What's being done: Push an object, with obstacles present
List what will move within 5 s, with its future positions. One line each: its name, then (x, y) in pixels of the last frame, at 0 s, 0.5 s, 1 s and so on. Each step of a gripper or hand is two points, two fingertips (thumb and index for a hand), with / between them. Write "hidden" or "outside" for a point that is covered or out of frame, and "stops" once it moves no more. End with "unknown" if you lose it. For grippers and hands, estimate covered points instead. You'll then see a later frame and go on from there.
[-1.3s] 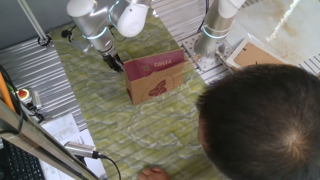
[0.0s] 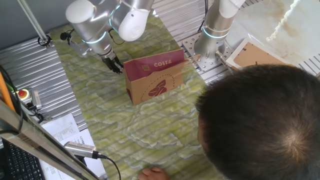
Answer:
human hand on the right: outside outside outside (222, 144)/(223, 136) outside (222, 144)/(223, 136) (211, 124)/(212, 116) (192, 91)/(193, 82) (217, 138)/(214, 128) (243, 170)/(236, 155) (248, 175)/(239, 160)
gripper: (120, 74)/(120, 74) (123, 70)/(123, 70) (125, 69)/(125, 69) (127, 67)/(127, 67) (125, 69)/(125, 69) (120, 69)/(120, 69) (120, 64)/(120, 64) stops

